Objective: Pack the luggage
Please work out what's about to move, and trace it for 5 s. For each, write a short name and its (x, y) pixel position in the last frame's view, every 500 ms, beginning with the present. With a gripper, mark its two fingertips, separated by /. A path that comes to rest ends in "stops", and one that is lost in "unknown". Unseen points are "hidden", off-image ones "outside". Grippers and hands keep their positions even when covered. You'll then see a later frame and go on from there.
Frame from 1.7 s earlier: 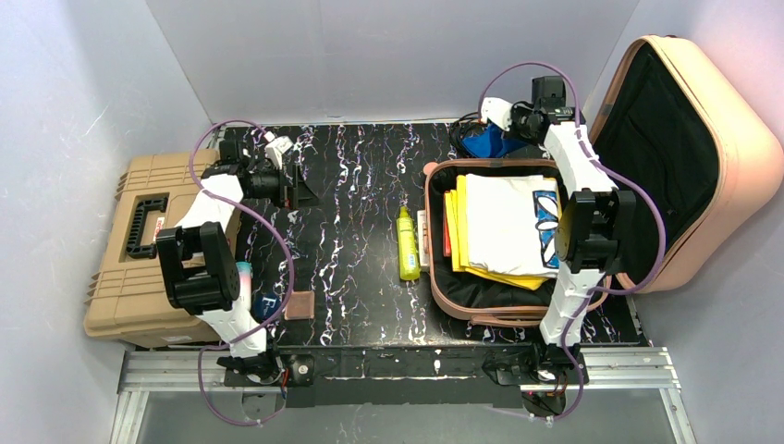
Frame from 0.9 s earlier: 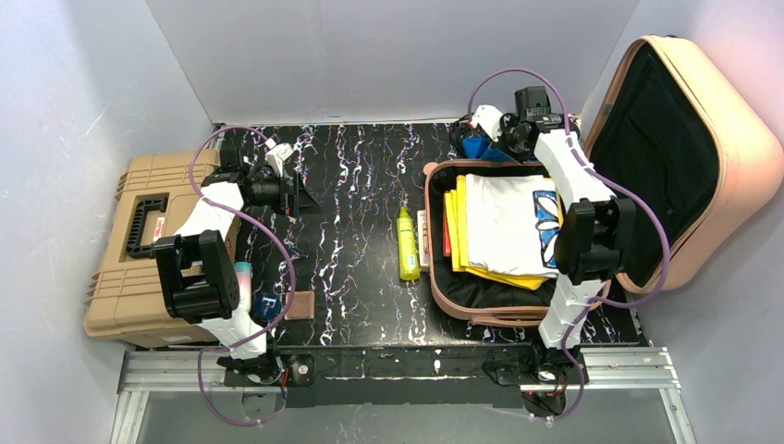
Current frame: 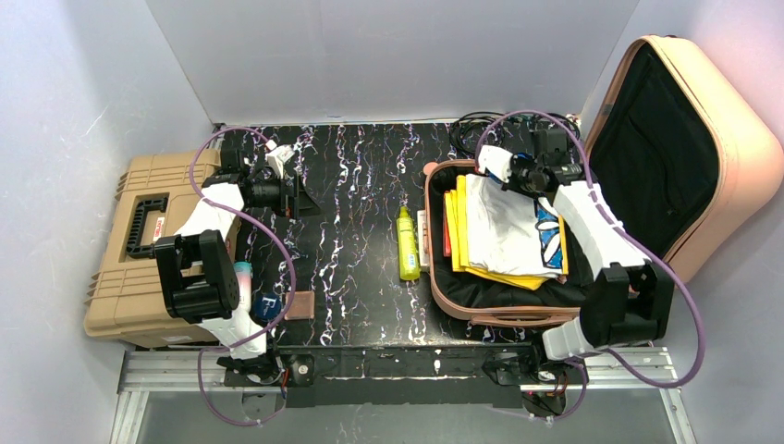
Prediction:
blue cloth: (514, 168) (515, 177) (516, 185) (517, 194) (518, 201) (519, 208) (520, 213) stops
robot's left gripper: (309, 207)/(325, 212) (309, 210)/(325, 214) (309, 210)/(325, 215) (309, 210)/(325, 215) (309, 210)/(325, 215) (309, 210)/(325, 215) (309, 210)/(325, 215) (309, 210)/(325, 215) (309, 210)/(325, 215) (309, 214)/(325, 219) (343, 218)/(364, 227)
robot's right gripper: (521, 183)/(521, 183) (519, 198)/(519, 198) (523, 214)/(523, 214) (525, 232)/(525, 232) (527, 238)/(527, 237) (533, 265)/(530, 235) (514, 231)/(514, 229) (506, 255)/(506, 251) (508, 243)/(508, 240) (500, 261)/(500, 259) (488, 207)/(494, 194)

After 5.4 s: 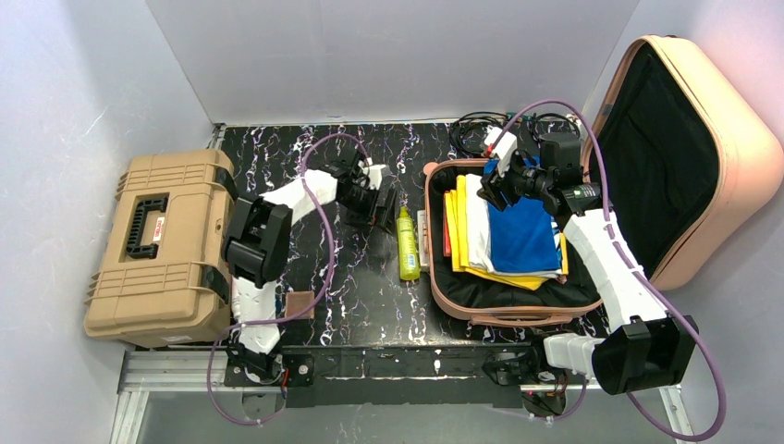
yellow bottle: (408, 245) (408, 245) (398, 245) (385, 243) (374, 219) (393, 188) (423, 191) (439, 210) (442, 221) (440, 227) (440, 227)
robot's left gripper: (370, 231)/(396, 234) (375, 236)/(405, 237) (380, 236)/(412, 241) (380, 236)/(386, 237) (361, 224)/(370, 223) (389, 171)/(398, 167) (439, 185)/(449, 183) (439, 205)/(449, 203) (438, 208)/(450, 206) (432, 206)/(456, 202) (368, 184)/(399, 179)
robot's right gripper: (477, 192)/(490, 175) (481, 195)/(497, 175) (484, 197)/(500, 176) (487, 197)/(502, 176) (488, 200)/(504, 180) (500, 193)/(520, 174) (509, 185)/(535, 166) stops

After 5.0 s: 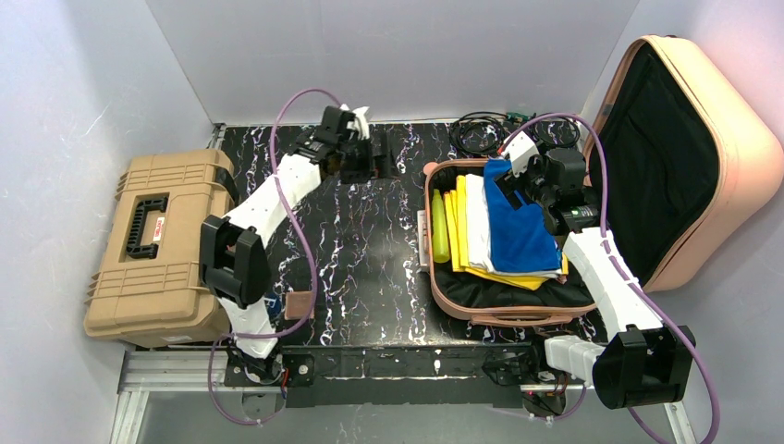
slim white box: (423, 239) (423, 239) (422, 239) (415, 241) (414, 242) (414, 242) (414, 242) (408, 242) (386, 232) (388, 195) (432, 196)
robot's left gripper: (371, 181)/(402, 177) (382, 227)/(410, 216) (406, 227)/(424, 219) (404, 227)/(409, 226) (355, 228)/(372, 221) (394, 241)/(416, 236) (398, 240)/(423, 238) (401, 240)/(414, 239) (380, 231)/(391, 228) (381, 201)/(388, 198) (437, 188)/(445, 185)

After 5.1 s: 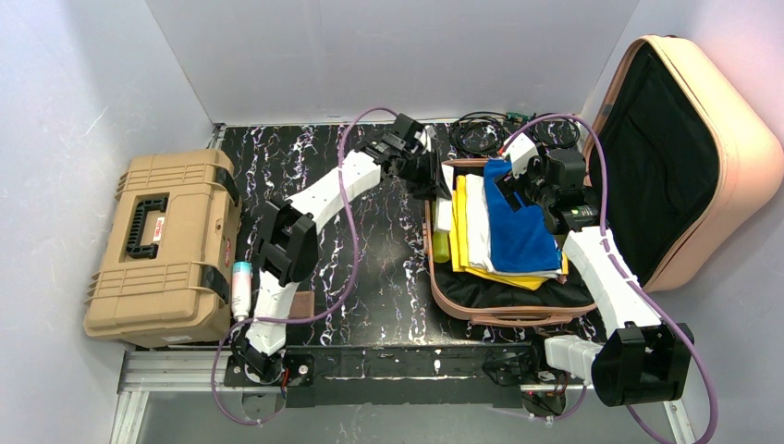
slim white box: (443, 199) (445, 210) (447, 216) (447, 216) (447, 216) (447, 216) (447, 216) (447, 216) (447, 216) hidden (447, 216)
robot's left gripper: (442, 198)/(449, 196) (437, 211)/(449, 207) (436, 211)/(453, 206) (349, 168)/(380, 178) (301, 253)/(312, 287) (297, 286)/(299, 321) (296, 289)/(297, 323) (297, 292)/(299, 315) (343, 247)/(347, 272) (442, 245)/(445, 271) (463, 271)/(465, 296)
robot's right gripper: (506, 187)/(531, 169) (506, 187)/(531, 169) (506, 187)/(531, 169) (506, 187)/(531, 169) (505, 187)/(530, 169) (505, 187)/(529, 169) (505, 187)/(530, 168) (504, 188)/(533, 166) (517, 181)/(550, 162) (544, 174)/(583, 163) (550, 171)/(589, 161)

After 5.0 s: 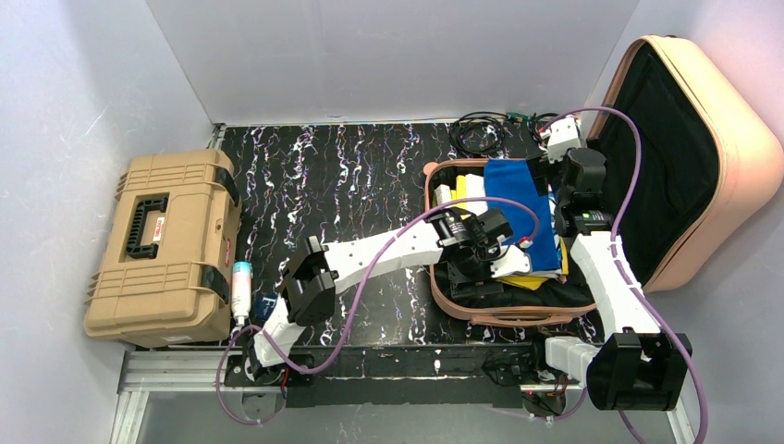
robot's left gripper: (463, 271)/(466, 297) (461, 277)/(464, 306) (458, 267)/(461, 304) (345, 238)/(350, 279) (273, 291)/(275, 329) (276, 283)/(278, 319) (267, 290)/(267, 322) (280, 281)/(282, 303) (384, 228)/(385, 253) (474, 266)/(467, 290) (488, 275)/(480, 299)
robot's right gripper: (550, 171)/(589, 161) (550, 171)/(589, 161) (550, 171)/(589, 161) (549, 171)/(588, 161) (547, 171)/(587, 161) (547, 171)/(586, 161) (546, 171)/(586, 161) (546, 171)/(585, 161) (553, 171)/(593, 162) (583, 174)/(625, 171) (591, 173)/(633, 172)

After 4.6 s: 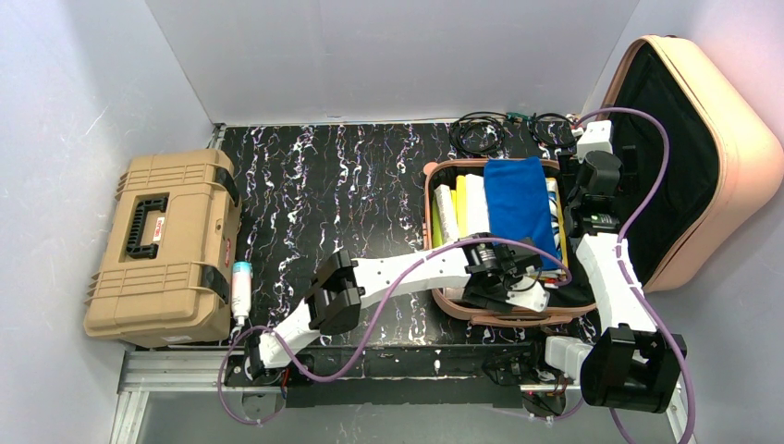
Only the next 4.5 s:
robot's left gripper: (481, 269)/(474, 293) (489, 276)/(481, 300) (493, 280)/(484, 304) (499, 272)/(487, 304) (477, 284)/(469, 306) (338, 214)/(355, 249) (285, 253)/(293, 261) (274, 207)/(305, 233) (205, 183)/(253, 199) (175, 231)/(226, 243)
robot's right gripper: (589, 174)/(631, 172) (591, 173)/(633, 172) (589, 172)/(631, 171) (587, 173)/(629, 171) (583, 172)/(625, 169) (577, 171)/(619, 168) (565, 173)/(606, 169) (440, 191)/(464, 171) (317, 249)/(330, 230) (266, 291)/(272, 281)

